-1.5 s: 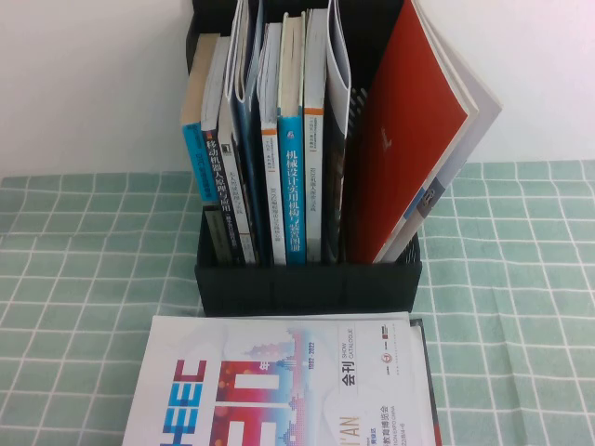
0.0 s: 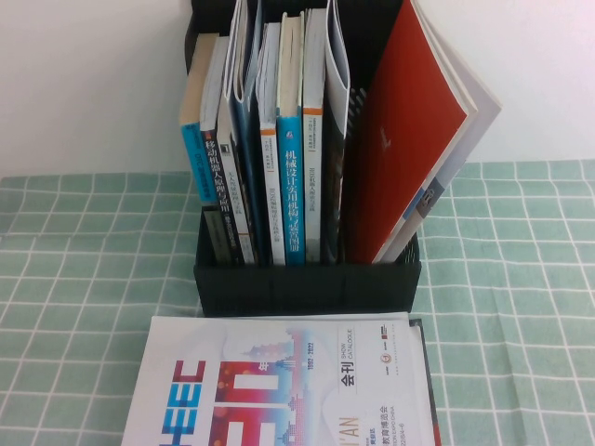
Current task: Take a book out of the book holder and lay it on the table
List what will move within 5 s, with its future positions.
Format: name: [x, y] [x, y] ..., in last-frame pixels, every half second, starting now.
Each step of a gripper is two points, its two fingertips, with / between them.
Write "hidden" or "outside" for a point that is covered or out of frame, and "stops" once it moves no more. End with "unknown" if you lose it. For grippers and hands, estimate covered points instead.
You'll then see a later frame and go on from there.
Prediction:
white brochure: [430, 133] [430, 133] [430, 133] [430, 133] [430, 133] [430, 133] [430, 133] [430, 133] [430, 133] [429, 132] [436, 115]
red book: [405, 132] [405, 132] [405, 132] [405, 132] [405, 132] [404, 132] [396, 131] [383, 130] [371, 128] [372, 128] [385, 129]
robot's left gripper: outside outside [144, 80]/[144, 80] [423, 101]/[423, 101] [543, 107]/[543, 107] [483, 88]/[483, 88] [497, 88]/[497, 88] [484, 116]/[484, 116] [442, 92]/[442, 92] [435, 92]/[435, 92] [495, 35]/[495, 35]
robot's right gripper: outside outside outside outside [592, 192]/[593, 191] [562, 170]/[590, 149] [529, 196]/[553, 178] [532, 197]/[557, 179] [465, 182]/[494, 161] [428, 171]/[451, 160] [448, 129]/[449, 128]

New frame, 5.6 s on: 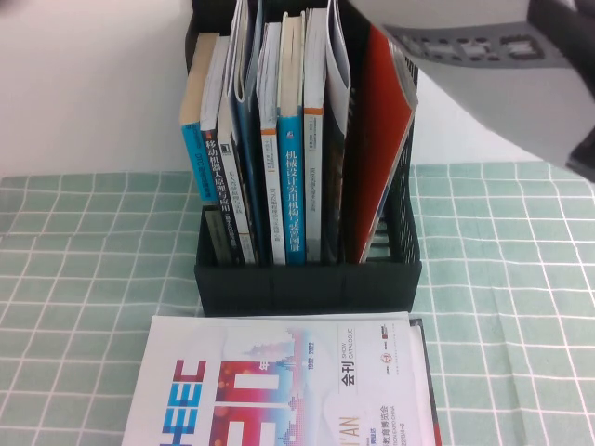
white brochure: [497, 33] [430, 167] [374, 246] [316, 277] [298, 250] [293, 264] [291, 306] [290, 344] [290, 376] [290, 394] [289, 392]
red book: [381, 135] [403, 132] stops
robot's left gripper: outside outside outside [29, 66]/[29, 66] stops
robot's right gripper: outside [512, 87]/[513, 84] [342, 222]/[342, 220] [246, 215]/[246, 213] [235, 180]/[235, 179] [240, 207]/[240, 205] [219, 286]/[219, 285] [219, 355]/[219, 351] outside/[192, 395] [195, 141]/[195, 138] outside

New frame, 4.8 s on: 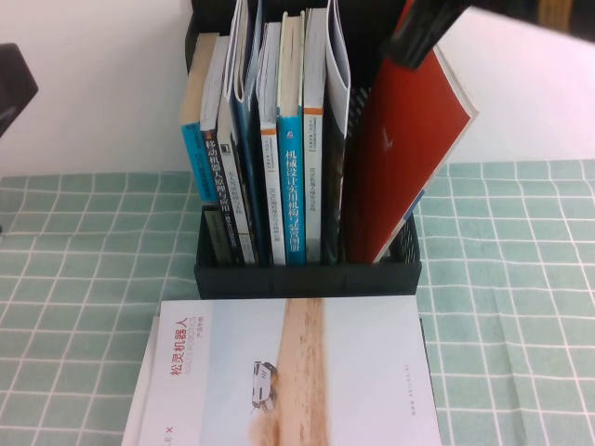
robot's left gripper: [30, 66]/[30, 66] [31, 66]/[31, 66] [31, 66]/[31, 66] [149, 155]/[149, 155] [227, 258]/[227, 258] [224, 257]/[224, 258] [170, 181]/[170, 181] outside outside outside outside
robot's right gripper: outside [592, 1]/[592, 1] outside outside outside stops

